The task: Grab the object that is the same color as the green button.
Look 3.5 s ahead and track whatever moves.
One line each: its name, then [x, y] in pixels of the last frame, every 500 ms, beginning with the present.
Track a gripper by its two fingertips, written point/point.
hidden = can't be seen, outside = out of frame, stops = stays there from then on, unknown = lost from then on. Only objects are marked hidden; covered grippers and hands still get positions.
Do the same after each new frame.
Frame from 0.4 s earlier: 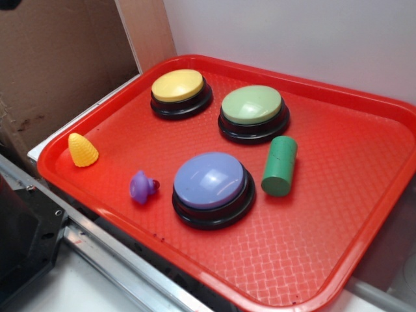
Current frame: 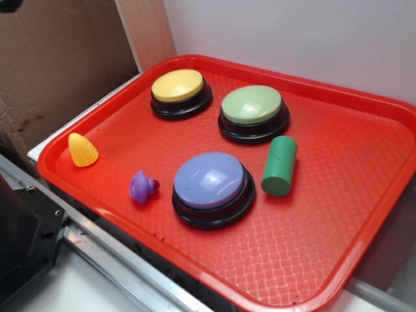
green cylinder: [280, 166] [280, 166] [280, 166] [281, 166] [283, 167] [277, 158] [244, 111] [211, 65]
robot's right gripper: outside/[17, 5] [62, 34]/[107, 44] [169, 93]/[217, 100] [244, 130]/[297, 133] [275, 151]/[329, 160] [279, 169]/[332, 182] [271, 163]/[311, 173] [231, 74]/[266, 85]

